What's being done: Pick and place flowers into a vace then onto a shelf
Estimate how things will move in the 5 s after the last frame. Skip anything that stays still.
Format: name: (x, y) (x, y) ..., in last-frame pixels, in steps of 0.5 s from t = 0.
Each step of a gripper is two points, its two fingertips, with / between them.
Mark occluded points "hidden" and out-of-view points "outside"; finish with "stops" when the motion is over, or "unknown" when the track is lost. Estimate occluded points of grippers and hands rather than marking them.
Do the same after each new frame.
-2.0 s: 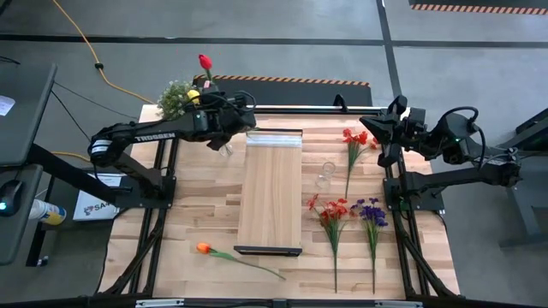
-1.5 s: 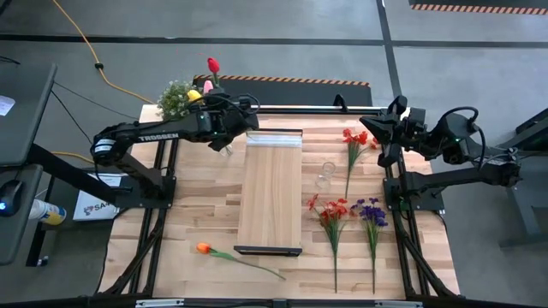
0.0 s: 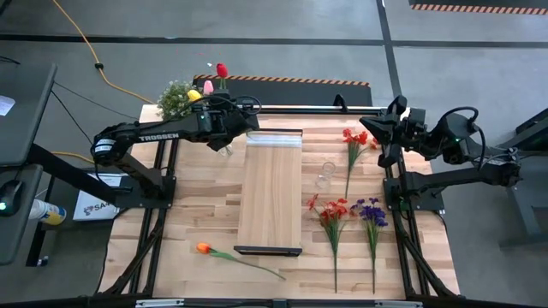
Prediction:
robot's left gripper: (220, 91)/(227, 91) (218, 91)/(230, 92) (218, 94)/(236, 95) (213, 92)/(234, 95) (216, 88)/(238, 93) (232, 126)/(247, 142) (237, 187)/(243, 204) (237, 218)/(242, 233) (229, 243)/(236, 256) (198, 256)/(206, 274) (197, 246)/(201, 269)
robot's right gripper: (359, 119)/(359, 119) (359, 119)/(359, 119) (359, 119)/(359, 119) (359, 120)/(359, 120) (359, 120)/(359, 120) (359, 120)/(359, 120) (359, 127)/(359, 127) (364, 122)/(364, 122) (361, 125)/(361, 125) (360, 134)/(360, 134) (362, 132)/(362, 132)

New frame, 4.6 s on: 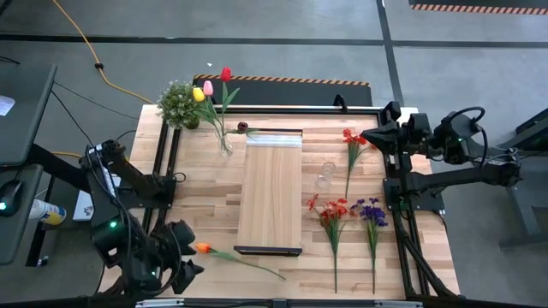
robot's left gripper: (195, 252)/(204, 270) (200, 244)/(203, 267) (212, 246)/(214, 267) (217, 245)/(220, 265) (217, 243)/(220, 262) (218, 243)/(221, 261) (220, 244)/(223, 262) stops

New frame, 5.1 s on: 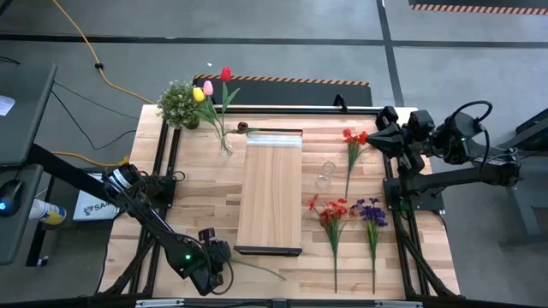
orange tulip: (238, 260) (233, 265) (229, 270) (224, 275) (203, 281) (182, 288) (171, 292) (175, 288) (173, 289) (201, 286) (238, 281)
robot's left gripper: (221, 249)/(223, 261) (222, 256)/(223, 258) (215, 265)/(215, 267) (201, 278)/(202, 280) (180, 291)/(180, 293) (157, 299)/(158, 301) (153, 304)/(155, 306) (156, 303)/(158, 305) (158, 306)/outside outside (228, 289)/(229, 290)
robot's right gripper: (365, 139)/(365, 139) (365, 139)/(365, 139) (365, 139)/(365, 139) (364, 139)/(364, 139) (347, 145)/(347, 145) (336, 159)/(336, 159) (322, 168)/(322, 168) (315, 185)/(315, 185) (318, 195)/(318, 195) stops

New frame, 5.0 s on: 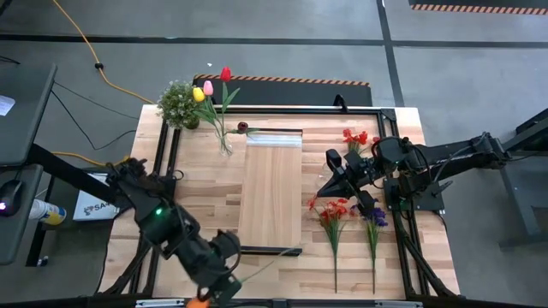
orange tulip: (238, 281) (235, 252) (232, 225) (226, 201) (221, 184) (215, 182) (210, 189) (208, 190) (207, 192) (211, 193) (215, 194)
robot's left gripper: (228, 289)/(229, 290) (234, 260)/(236, 262) (223, 225)/(225, 226) (218, 205)/(220, 205) (217, 193)/(219, 192) (214, 189)/(216, 188) (206, 204)/(208, 203) (202, 209)/(204, 208) (198, 213)/(200, 212) (200, 218)/(202, 217) (212, 214)/(215, 213)
robot's right gripper: (318, 195)/(318, 195) (318, 194)/(318, 194) (318, 195)/(318, 195) (318, 196)/(318, 196) (324, 209)/(324, 209) (334, 219)/(334, 219) (315, 203)/(315, 203) (285, 200)/(285, 200) (256, 206)/(256, 206) (245, 211)/(242, 204) (244, 209)/(240, 198)

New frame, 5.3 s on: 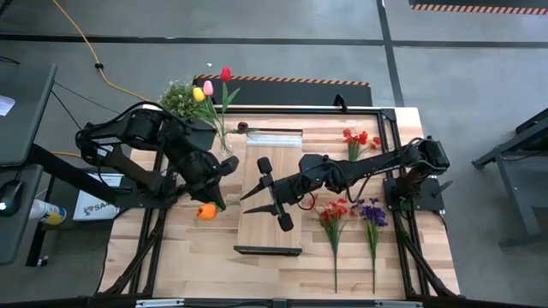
orange tulip: (218, 195) (225, 199) (233, 204) (234, 204) (236, 204) (237, 206) (239, 210) (248, 222) (269, 207) (273, 152) (270, 122)
robot's left gripper: (222, 211)/(224, 210) (232, 213)/(235, 212) (236, 214)/(238, 213) (236, 214)/(239, 213) (237, 213)/(240, 212) (240, 210)/(245, 208) (229, 205)/(237, 203) (220, 184)/(228, 185) (225, 148)/(232, 151) (240, 143)/(247, 149) (245, 149)/(251, 157)
robot's right gripper: (244, 211)/(240, 200) (244, 211)/(240, 200) (243, 209)/(240, 198) (242, 204)/(241, 202) (241, 203)/(241, 203) (242, 205)/(242, 204) (244, 212)/(244, 212) (251, 230)/(251, 230) (270, 216)/(270, 216) (273, 152)/(273, 152) (272, 124)/(272, 124)

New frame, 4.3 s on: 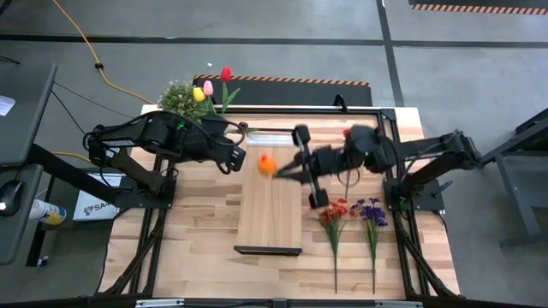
orange tulip: (275, 175) (271, 119) (267, 127) (263, 135) (264, 147) (264, 148) (263, 150) (263, 152) stops
robot's left gripper: (230, 142)/(238, 146) (241, 148)/(247, 156) (253, 150)/(260, 160) (254, 153)/(260, 162) (261, 162)/(266, 171) (264, 159)/(269, 169) (259, 154)/(265, 163) (260, 156)/(266, 165) (268, 155)/(274, 164) (263, 160)/(268, 170) (264, 166)/(268, 175)
robot's right gripper: (274, 174)/(274, 174) (273, 129)/(273, 129) (262, 131)/(262, 131) (264, 147)/(264, 147) (266, 157)/(266, 157) (265, 158)/(265, 158) (264, 162)/(264, 162) stops

